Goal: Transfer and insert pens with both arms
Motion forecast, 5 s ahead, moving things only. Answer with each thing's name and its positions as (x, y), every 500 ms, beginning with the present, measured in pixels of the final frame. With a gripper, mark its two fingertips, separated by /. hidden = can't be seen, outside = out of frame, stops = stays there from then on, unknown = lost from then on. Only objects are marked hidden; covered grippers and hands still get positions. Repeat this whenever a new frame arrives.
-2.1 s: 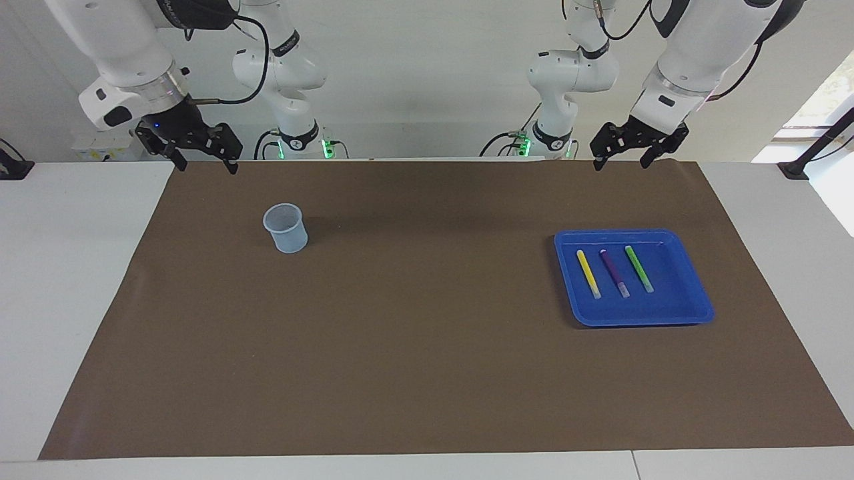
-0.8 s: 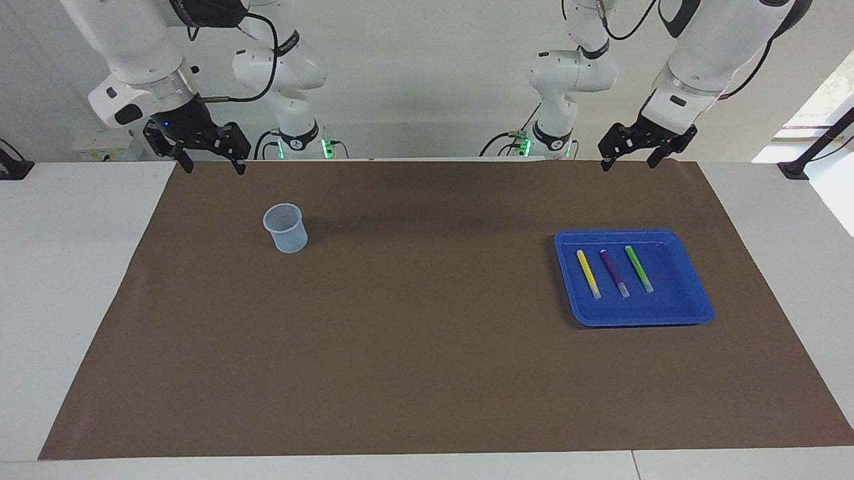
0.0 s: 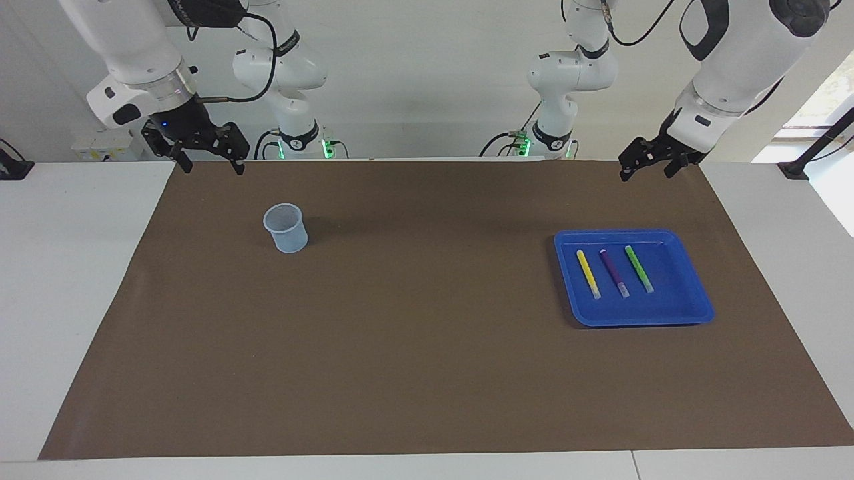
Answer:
green pen: (639, 269) (639, 269) (639, 269) (639, 269) (639, 269) (639, 269) (640, 269) (649, 260) (607, 228) (529, 190) (464, 168)
robot's left gripper: (626, 178)/(667, 174) (642, 231)/(678, 228) (644, 272)/(679, 270) (636, 275)/(668, 273) (631, 278)/(658, 276) (638, 279)/(646, 278) (639, 279)/(645, 278) (654, 270)/(660, 269) (630, 241)/(634, 238) (545, 197)/(547, 191) (476, 181)/(477, 175)

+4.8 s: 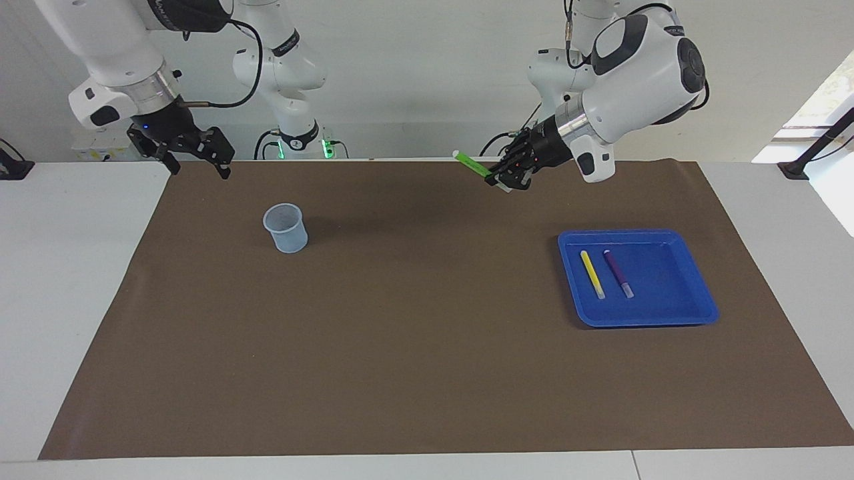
green pen: (482, 171) (435, 163) (403, 163) (395, 164) stops
robot's left gripper: (489, 182)/(491, 176) (441, 175)/(442, 169) (407, 174)/(407, 168) (395, 174)/(394, 169) stops
robot's right gripper: (178, 170)/(225, 175) (238, 155)/(275, 148) (317, 150)/(350, 145) (347, 152)/(382, 145) (356, 147)/(392, 140) (356, 147)/(389, 141) (373, 146)/(382, 144) (373, 144)/(373, 144) (363, 147)/(379, 143) (355, 152)/(382, 146) (363, 152)/(382, 148)

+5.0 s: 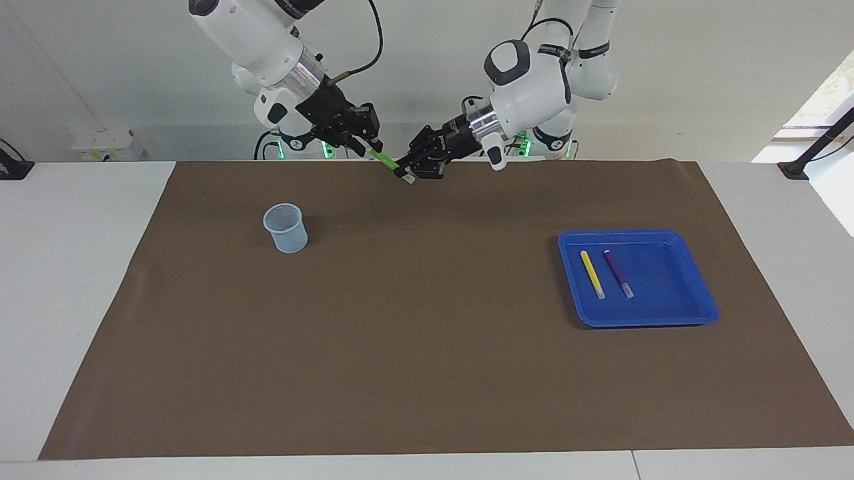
green pen: (391, 165) (389, 165) (335, 171) (286, 189) (276, 196) (280, 227) stops
robot's left gripper: (396, 174)/(395, 169) (395, 174)/(395, 169) (394, 179)/(389, 157) (402, 184)/(394, 156) (439, 207)/(427, 181) (459, 214)/(459, 192) (493, 222)/(498, 201) (545, 229)/(563, 214) (606, 255)/(638, 246) (621, 287)/(652, 281) (612, 284)/(636, 279)
robot's right gripper: (364, 152)/(381, 148) (371, 151)/(378, 149) (323, 155)/(331, 153) (264, 175)/(272, 174) (261, 184)/(269, 183) (250, 184)/(278, 178) (277, 170)/(316, 158) (329, 156)/(359, 148) (379, 156)/(408, 149) (409, 167)/(436, 162) (414, 165)/(441, 158)

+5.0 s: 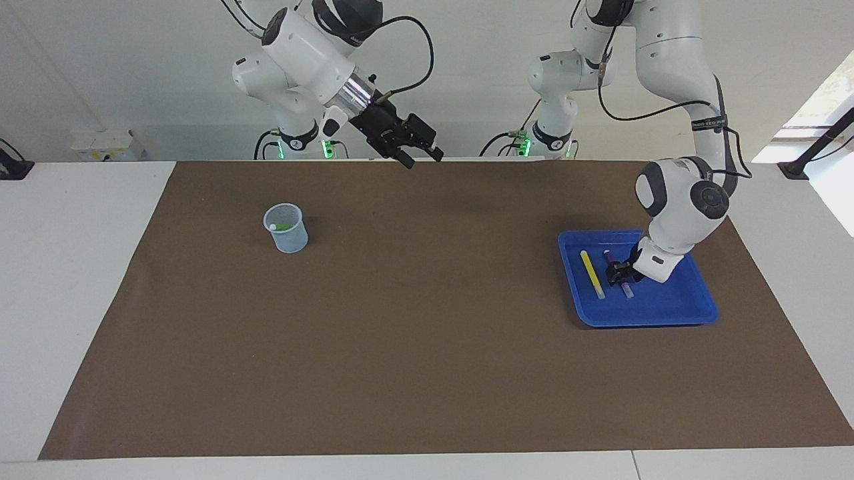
purple pen: (618, 273) (618, 273) (620, 271) (615, 259) (560, 209) (504, 186) (484, 183) (477, 181) (479, 181) (481, 182) (473, 185)
robot's left gripper: (613, 284)/(636, 280) (619, 282)/(629, 281) (623, 283)/(629, 282) (621, 270)/(625, 268) (571, 220)/(573, 216) (509, 195)/(511, 190) (484, 192)/(486, 186) (483, 191)/(484, 185) (485, 192)/(486, 186) stops
robot's right gripper: (414, 165)/(441, 158) (433, 164)/(461, 158) (433, 165)/(460, 158) (433, 165)/(460, 158) (440, 166)/(467, 159) (447, 164)/(474, 158) (452, 163)/(479, 157) (465, 168)/(486, 164) (467, 171)/(481, 168) stops

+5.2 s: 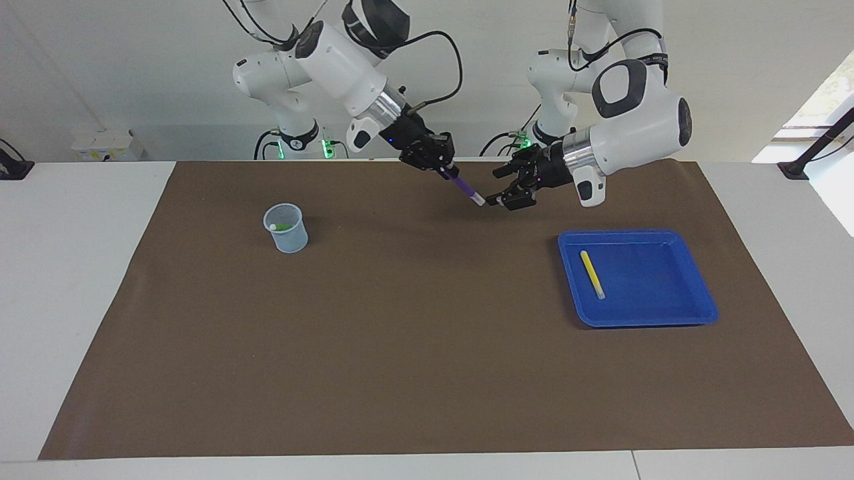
purple pen: (463, 187) (343, 195) (286, 207) (278, 216) (281, 217) (281, 217) (279, 219) (280, 223) (287, 228) stops
yellow pen: (592, 275) (592, 275) (592, 275) (592, 275) (592, 275) (592, 275) (593, 275) (594, 275) (601, 271) (582, 242) (552, 209)
robot's left gripper: (489, 201)/(494, 178) (517, 217)/(524, 191) (561, 236)/(579, 218) (598, 254)/(630, 250) (598, 273)/(632, 272) (593, 284)/(620, 284) (586, 287)/(610, 288) (595, 289)/(601, 289) (602, 286)/(609, 286) (613, 262)/(619, 261) (568, 223)/(570, 219)
robot's right gripper: (453, 176)/(459, 174) (335, 190)/(342, 187) (273, 204)/(280, 200) (273, 216)/(280, 213) (274, 218)/(281, 214) (271, 206)/(278, 202) (264, 210)/(271, 207) (268, 218)/(278, 213) (249, 220)/(285, 204) (239, 174)/(279, 153) (271, 162)/(304, 139)

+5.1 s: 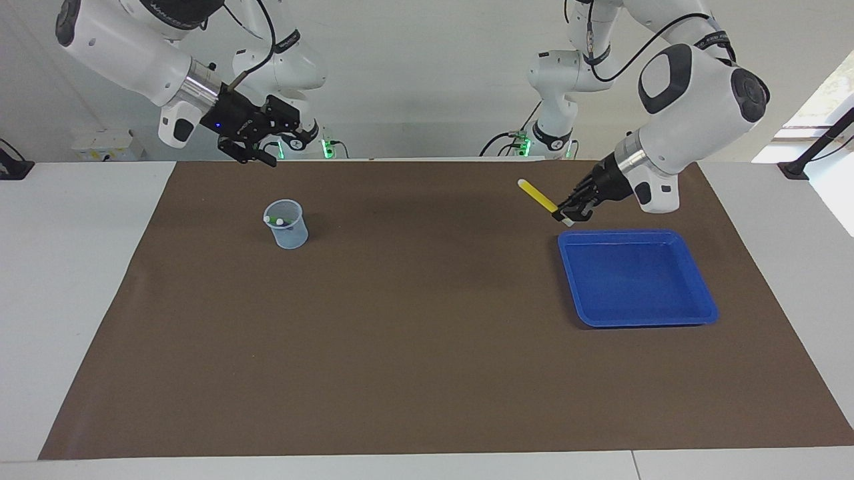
yellow pen: (546, 203) (492, 193) (468, 189) (450, 187) stops
robot's left gripper: (556, 217)/(559, 211) (506, 204)/(506, 198) (477, 198)/(477, 192) (460, 196)/(459, 190) stops
robot's right gripper: (278, 162)/(309, 140) (342, 160)/(372, 145) (383, 152)/(414, 139) (413, 159)/(445, 145) (419, 168)/(440, 159) (426, 169)/(442, 163) (428, 171)/(443, 165) (428, 183)/(442, 177) stops

